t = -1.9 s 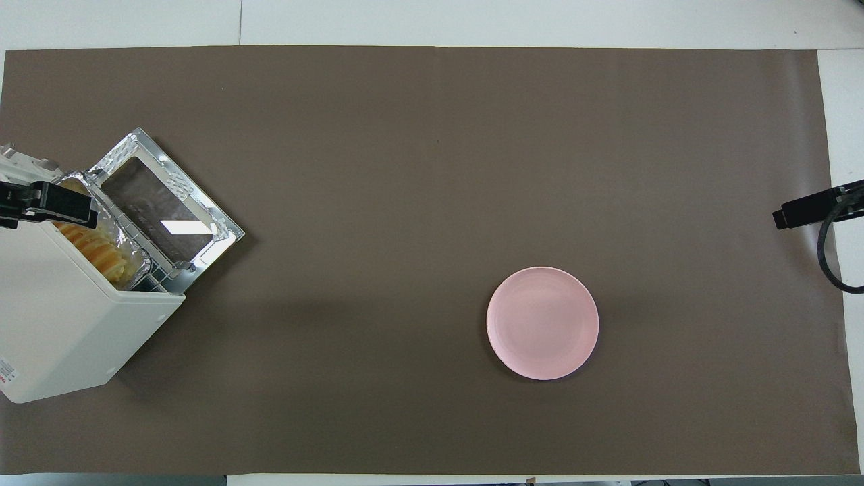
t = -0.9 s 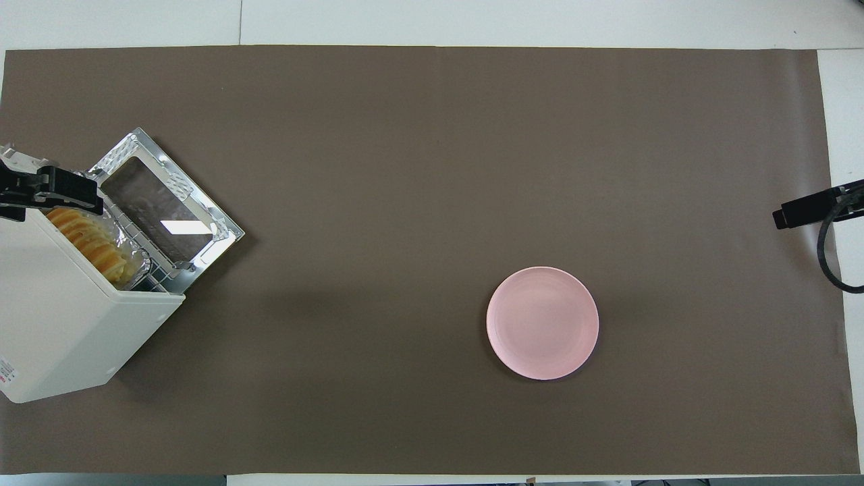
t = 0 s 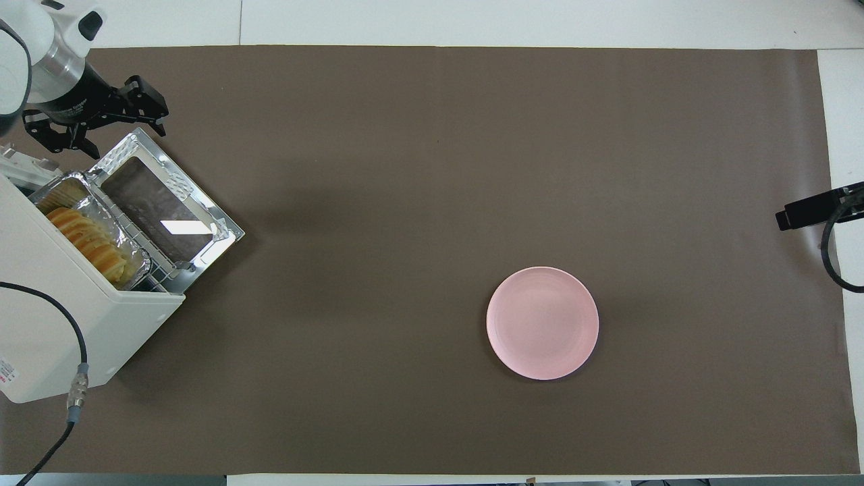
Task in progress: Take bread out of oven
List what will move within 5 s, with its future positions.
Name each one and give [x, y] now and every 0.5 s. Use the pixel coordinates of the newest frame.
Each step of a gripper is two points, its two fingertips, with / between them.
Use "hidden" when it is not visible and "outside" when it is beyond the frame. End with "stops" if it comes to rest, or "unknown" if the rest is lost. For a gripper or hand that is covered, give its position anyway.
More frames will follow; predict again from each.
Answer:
foil tray: [89, 238] [89, 238] [89, 238] [90, 236] [96, 230] [201, 211] [338, 201] [378, 219] [389, 228] stops
golden bread loaf: [88, 243] [88, 243] [88, 243] [89, 241] [96, 231] [100, 225] hidden [370, 205] [389, 220] stops
robot's left gripper: [158, 129]/[101, 156] [150, 173]/[96, 199] [161, 198]/[110, 224] [160, 212]/[122, 232] [139, 221]/[138, 221] [252, 162]/[250, 162] [398, 225]/[398, 225] [427, 240]/[416, 239] [374, 187]/[320, 196] [125, 185]/[59, 205] [118, 228]/[50, 247]
robot's right gripper: [859, 207]/[789, 221] [852, 210]/[783, 224] [806, 210]/[739, 227] [705, 219]/[641, 229] [655, 226]/[596, 234] [654, 228]/[595, 235] [654, 229]/[595, 236] [654, 230]/[595, 237] [650, 228]/[591, 233] [566, 233]/[510, 227] [481, 229]/[429, 218]

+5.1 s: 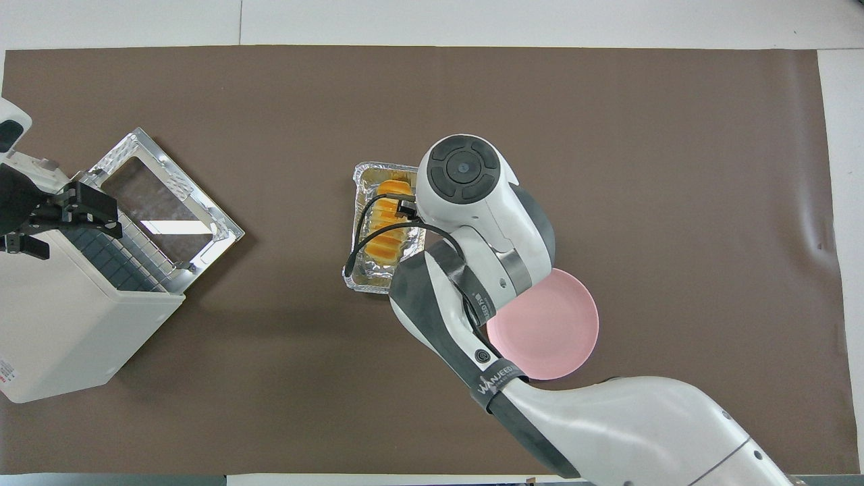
foil tray: [389, 228] [389, 228] [389, 228] [398, 224] [438, 196] [494, 170] [532, 165] stops
golden bread loaf: [389, 220] [389, 220] [389, 220] [399, 217] [439, 191] [492, 167] [527, 162] stops
robot's right gripper: [469, 227]/[418, 217] [460, 219]/[413, 210] [445, 216]/[424, 212] [431, 211]/[430, 210] [471, 182]/[470, 181] [542, 147]/[541, 147] [573, 147]/[572, 147] [567, 150]/[565, 149] [594, 154]/[555, 152] [565, 165]/[516, 161] [559, 174]/[512, 169]

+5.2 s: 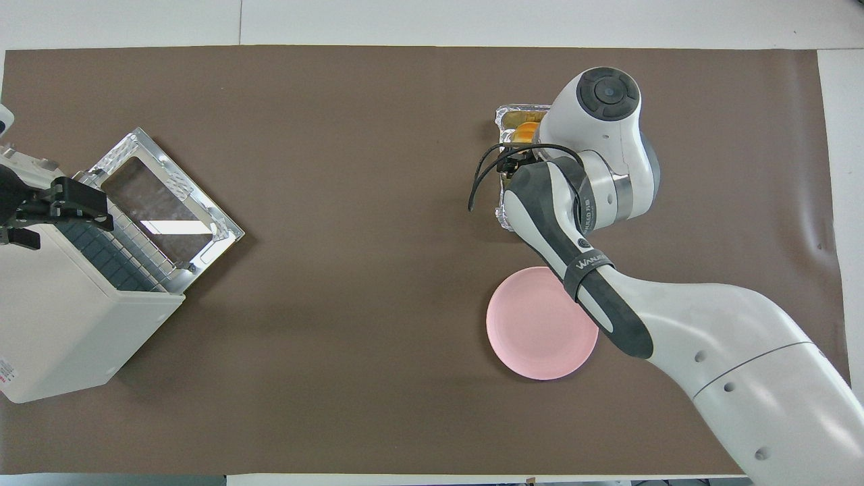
golden bread loaf: [528, 163] [531, 163] [533, 162] [552, 171] [558, 231] [544, 297] [539, 313] stops
robot's right gripper: [555, 177]/[510, 172] [539, 175]/[523, 174] [539, 170]/[534, 169] [553, 175]/[547, 174] [572, 238]/[565, 238] [551, 319]/[545, 319] [540, 326]/[534, 326] [546, 325]/[522, 326] [580, 290]/[526, 290] [730, 225]/[666, 236] [790, 246]/[722, 257]

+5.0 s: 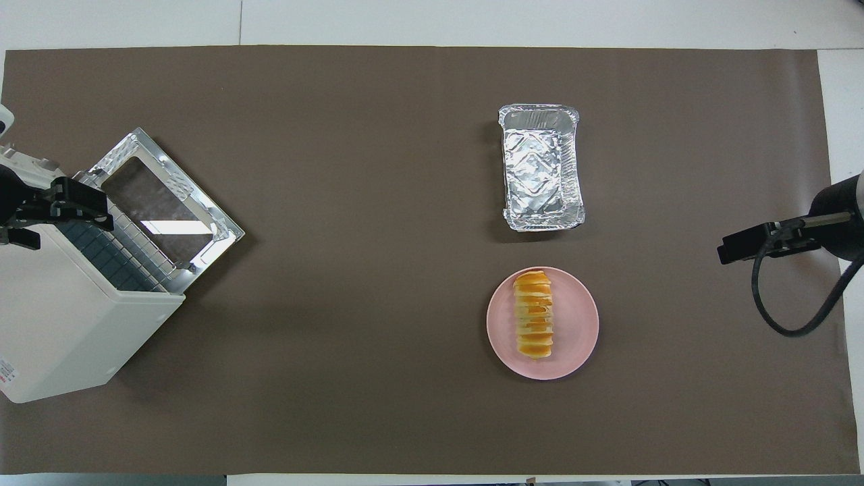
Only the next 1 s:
robot's right gripper: [791, 246]/[723, 256] [798, 232]/[729, 241] [801, 230]/[731, 240]

